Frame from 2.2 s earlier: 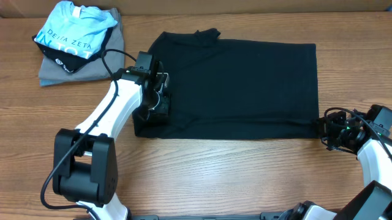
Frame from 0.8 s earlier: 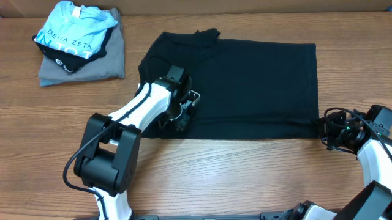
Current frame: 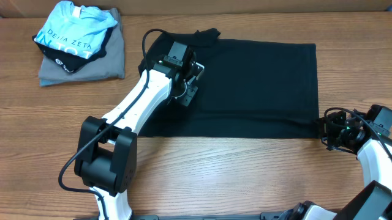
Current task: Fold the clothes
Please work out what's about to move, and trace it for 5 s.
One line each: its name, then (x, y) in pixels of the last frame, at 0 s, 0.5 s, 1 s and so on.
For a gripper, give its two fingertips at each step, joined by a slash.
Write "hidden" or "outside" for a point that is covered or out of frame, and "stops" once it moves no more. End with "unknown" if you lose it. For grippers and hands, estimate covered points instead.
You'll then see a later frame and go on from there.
robot's left gripper: (184, 95)/(186, 96) (161, 99)/(179, 108) (139, 121)/(155, 120) (138, 115)/(154, 113) (145, 106)/(159, 105) (150, 111)/(160, 110) (155, 103)/(156, 103) (155, 89)/(156, 89) (156, 82)/(156, 82) (151, 78)/(161, 78) (145, 85)/(161, 83)
robot's right gripper: (311, 120)/(311, 121) (311, 120)/(311, 121) (311, 120)/(311, 121) (311, 120)/(311, 121) (311, 120)/(311, 121) (311, 120)/(311, 121) (311, 120)/(311, 121) (312, 120)/(312, 121) (313, 121)/(313, 122) (314, 121)/(314, 122) (318, 114)/(319, 116)

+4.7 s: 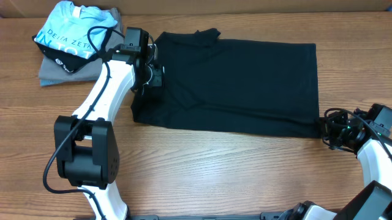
robot's left gripper: (148, 83)/(162, 81) (145, 85)/(161, 83) (141, 94)/(158, 92) (125, 99)/(144, 95) (125, 99)/(145, 94) (126, 98)/(145, 94) (127, 97)/(146, 93) stops
robot's right gripper: (315, 120)/(315, 121) (316, 104)/(320, 118) (324, 97)/(332, 109) (322, 97)/(331, 109) (312, 107)/(315, 111) (320, 105)/(320, 105) (318, 97)/(326, 106) (319, 99)/(326, 107) (317, 111)/(317, 111) (323, 104)/(323, 104) (325, 95)/(325, 95)

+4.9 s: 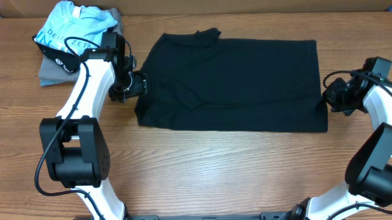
robot's left gripper: (127, 97)/(147, 92) (151, 90)/(171, 91) (179, 99)/(196, 105) (189, 102)/(194, 105) (182, 99)/(196, 105) (188, 102)/(189, 102) (187, 85)/(187, 85) (181, 83)/(185, 84) (165, 83)/(182, 89) (177, 88)/(178, 89) (183, 100)/(184, 100)
robot's right gripper: (325, 97)/(325, 97) (323, 94)/(323, 94) (323, 94)/(323, 94) (323, 94)/(323, 94) (323, 94)/(323, 94) (323, 94)/(323, 94) (323, 92)/(324, 92) (325, 89)/(325, 89) (316, 84)/(328, 95) (307, 76)/(318, 88) (306, 77)/(317, 88)

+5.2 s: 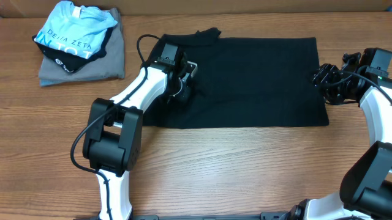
black t-shirt: (233, 81) (233, 81) (233, 81) (233, 81) (233, 81) (233, 81) (233, 81) (233, 81) (231, 82) (225, 84) (218, 86)
robot's left gripper: (186, 94)/(186, 94) (185, 67)/(188, 67) (188, 95)/(188, 95) (197, 69)/(197, 69) (190, 70)/(190, 70) (209, 87)/(214, 89) (152, 71)/(168, 71) (136, 109)/(151, 107) (146, 124)/(146, 124) (126, 123)/(126, 123) (124, 123)/(124, 123)
robot's right gripper: (306, 77)/(317, 88) (306, 78)/(316, 89) (306, 78)/(317, 89) (307, 78)/(318, 89) (306, 79)/(317, 90) (306, 79)/(317, 90) (305, 82)/(316, 94) (305, 88)/(318, 101) (308, 94)/(322, 108) (302, 107)/(316, 119) (291, 129)/(302, 138)

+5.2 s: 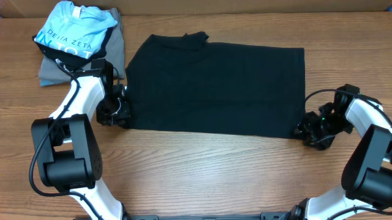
black t-shirt: (216, 87) (216, 88) (214, 98) (213, 99) (213, 100) (212, 106) (211, 115) stops
robot's left gripper: (124, 123)/(124, 123) (124, 123)/(124, 123) (115, 131)/(117, 130) (102, 124)/(115, 121) (127, 117)/(128, 116) (134, 132)/(134, 132) (125, 152)/(127, 152) (135, 61)/(149, 61) (170, 59)/(182, 61) (176, 62)/(185, 64) (177, 61)/(181, 62)
robot's right gripper: (291, 133)/(304, 144) (298, 134)/(303, 139) (304, 149)/(305, 151) (306, 135)/(316, 144) (297, 124)/(300, 128) (290, 142)/(290, 143) (297, 152)/(300, 154) (313, 91)/(319, 97) (310, 90)/(316, 96) stops

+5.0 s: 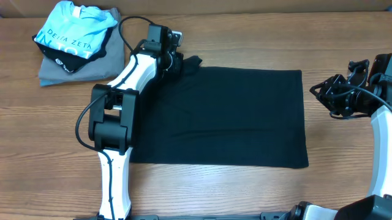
black t-shirt: (211, 115) (211, 115) (211, 114) (211, 114) (211, 115) (211, 116) (211, 120) (210, 127) (208, 132) stops
robot's left gripper: (177, 61)/(181, 62) (179, 59)/(179, 59) (168, 44)/(168, 44) (164, 50)/(164, 50) (163, 54)/(163, 54) (157, 55)/(157, 55) (145, 69)/(145, 69) (137, 97)/(137, 97) (135, 113)/(135, 113) (135, 140)/(135, 140) (134, 136)/(136, 136)
robot's right gripper: (310, 91)/(316, 97) (312, 88)/(318, 93) (322, 58)/(330, 63) (305, 67)/(315, 75) (289, 70)/(295, 73) (297, 75)/(298, 76) (305, 75)/(305, 75) (301, 93)/(301, 93) (303, 117)/(304, 117) (308, 129)/(308, 129) (302, 138)/(310, 142)

